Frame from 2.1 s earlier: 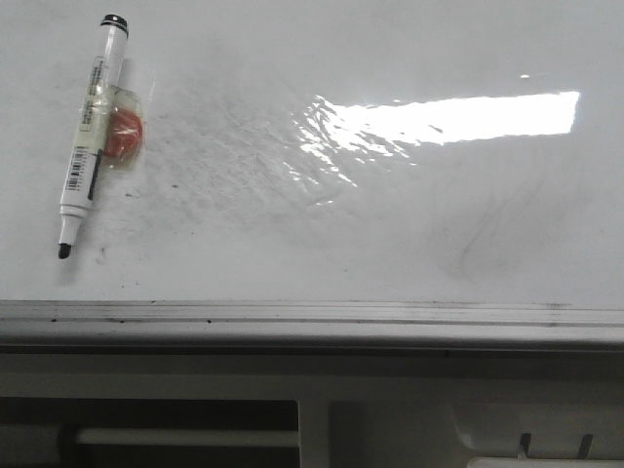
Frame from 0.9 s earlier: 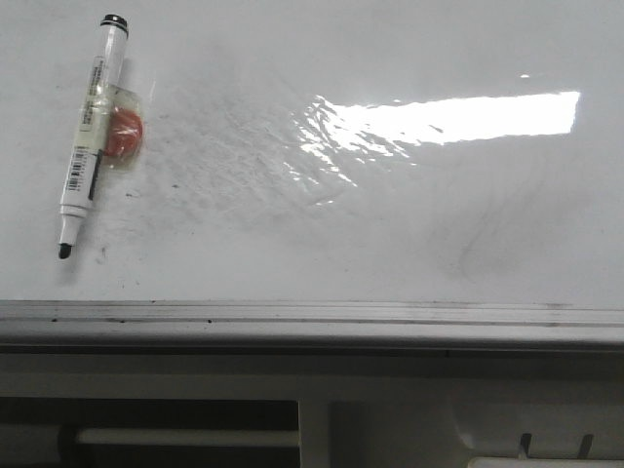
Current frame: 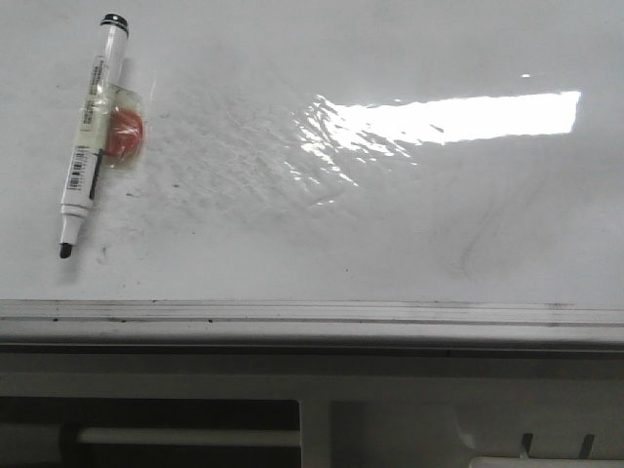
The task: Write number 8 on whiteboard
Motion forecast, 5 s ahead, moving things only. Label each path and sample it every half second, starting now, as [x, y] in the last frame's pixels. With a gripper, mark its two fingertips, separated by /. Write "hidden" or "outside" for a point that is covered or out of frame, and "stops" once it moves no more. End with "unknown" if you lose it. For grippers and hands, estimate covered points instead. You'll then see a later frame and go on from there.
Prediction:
white marker with taped red magnet: [96, 135] [97, 134] [101, 134] [183, 134] [285, 135] [284, 141] [333, 165] [516, 202] [530, 90] [540, 5] [511, 26]
left gripper: outside [76, 161]/[12, 193] [110, 194]/[65, 187] [157, 248]/[126, 200] [207, 304]/[185, 219] [207, 312]/[184, 222] [207, 318]/[183, 224] outside outside outside outside
right gripper: outside outside outside outside [585, 63]/[499, 57] [380, 98]/[371, 87] [268, 144]/[303, 124] [453, 213]/[429, 166] outside outside [492, 6]/[515, 0]

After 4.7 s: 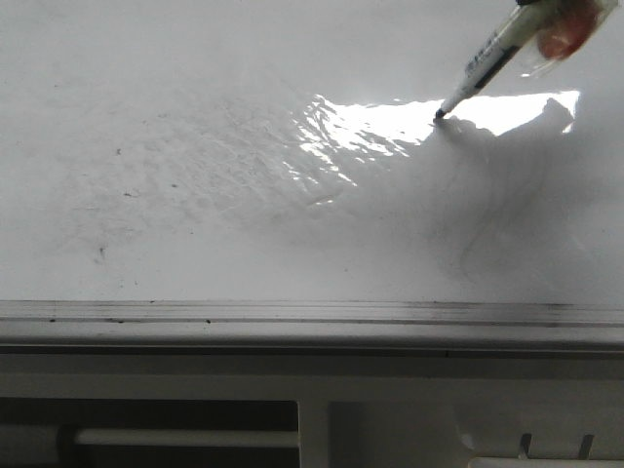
white marker with taped red magnet: [538, 15] [492, 34] [565, 73] [551, 148] [547, 47] [521, 12] [502, 0] [472, 0] [396, 0] [360, 13] [350, 35]
left gripper: outside outside outside outside outside outside outside outside [351, 175]/[307, 146] [360, 159]/[310, 135] [374, 130]/[315, 115]
right gripper: [522, 0]/[541, 0] [473, 10]/[497, 0] [539, 44]/[564, 34] [515, 122]/[541, 109] outside outside outside outside outside outside outside

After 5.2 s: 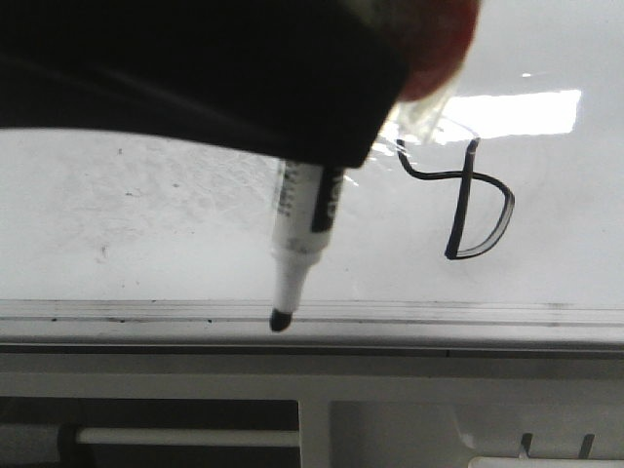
white marker with taped red magnet: [346, 44] [332, 23] [327, 18] [324, 32] [322, 41] [321, 40] [322, 34] [323, 26] [319, 24] [306, 71] [291, 121]
left gripper: [380, 119]/[317, 107] [414, 133]/[324, 118] [386, 202]/[309, 160] [335, 247]/[292, 188] [320, 249]/[288, 190] [319, 247]/[287, 189] [320, 241]/[288, 184] [322, 233]/[289, 176] [320, 231]/[287, 175] [322, 184]/[294, 193] [329, 136]/[300, 209]

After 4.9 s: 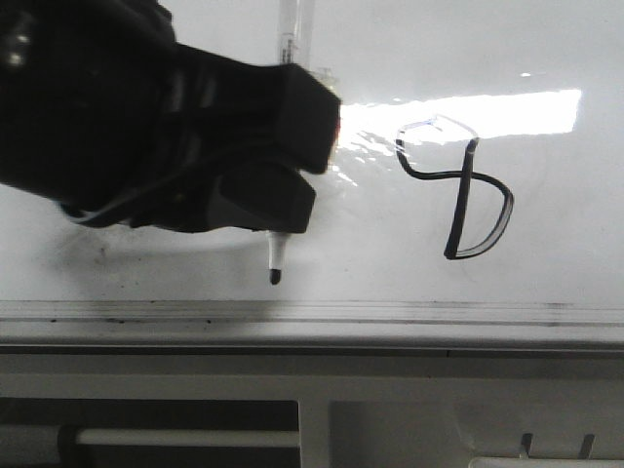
white marker with taped red magnet: [295, 115] [273, 145] [272, 143] [272, 142] [269, 142] [271, 142] [274, 142] [284, 141] [283, 141] [278, 142] [272, 143]
left gripper: [327, 135]/[304, 208] [339, 141]/[285, 216] [338, 112]/[297, 205] [338, 57]/[349, 164] outside outside outside outside outside outside outside

